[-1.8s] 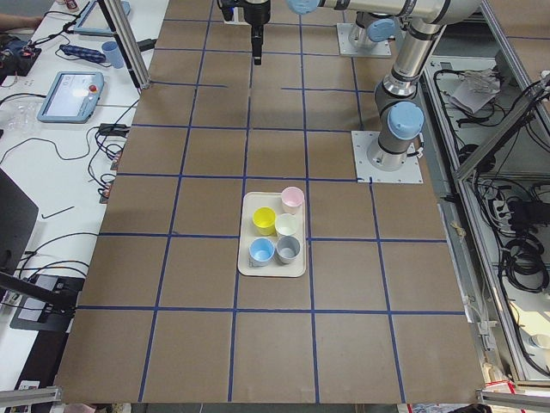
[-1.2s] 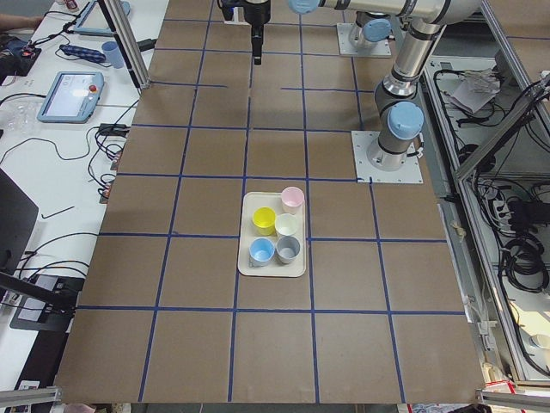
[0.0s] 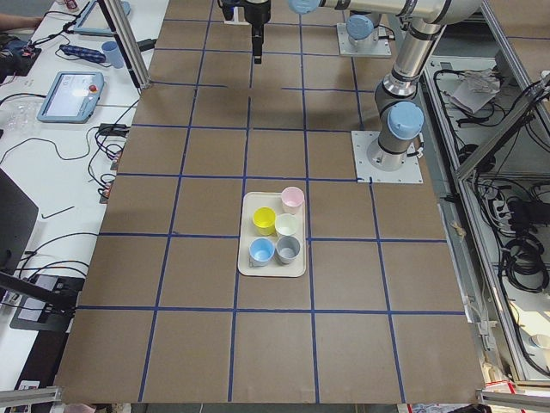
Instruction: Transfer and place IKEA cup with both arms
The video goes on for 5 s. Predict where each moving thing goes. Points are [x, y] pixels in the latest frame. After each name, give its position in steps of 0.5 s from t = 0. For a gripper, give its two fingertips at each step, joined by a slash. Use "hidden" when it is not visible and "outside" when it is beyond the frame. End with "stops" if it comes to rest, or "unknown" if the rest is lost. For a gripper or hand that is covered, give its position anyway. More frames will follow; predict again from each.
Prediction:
robot's right gripper: outside outside outside outside [249, 2]/outside [249, 4]/outside [248, 3]/outside [249, 3]/outside [248, 3]/outside outside outside

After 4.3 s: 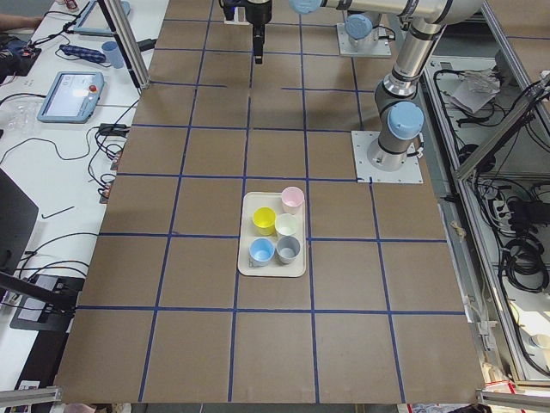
robot's left gripper: [259, 64]/[259, 46] [259, 64]/[260, 46] [259, 64]/[259, 46] [260, 61]/[260, 41] [261, 60]/[260, 34] [260, 47]/[256, 18] [260, 25]/outside [267, 19]/outside [274, 6]/outside [275, 2]/outside outside

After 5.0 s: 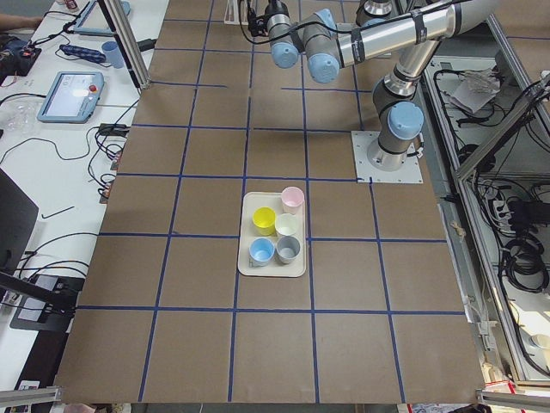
light blue cup: hidden hidden hidden hidden hidden [271, 26] [272, 80] [268, 125] [264, 152] [262, 170] [260, 187]
robot's left gripper: outside outside outside outside outside [272, 36]/[272, 35] [276, 93]/[276, 92] [268, 136]/[268, 135] [254, 170]/[254, 169] [251, 195]/[251, 195] [253, 204]/[254, 203]

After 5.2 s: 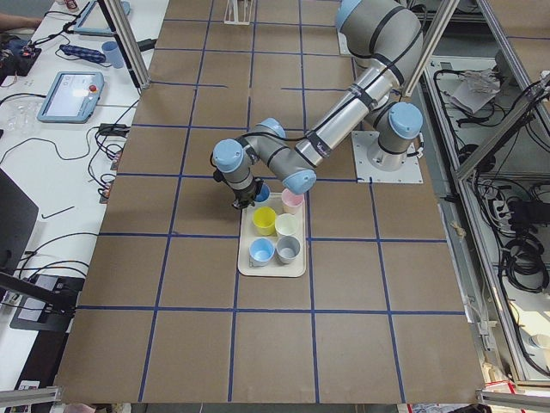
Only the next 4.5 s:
robot's left gripper: [253, 205]/[254, 204] [253, 209]/[261, 200] [251, 210]/[263, 196] [248, 204]/[260, 189] [236, 161]/[246, 144] [235, 109]/[240, 91] [248, 74]/[250, 57] [252, 70]/[254, 53] stops

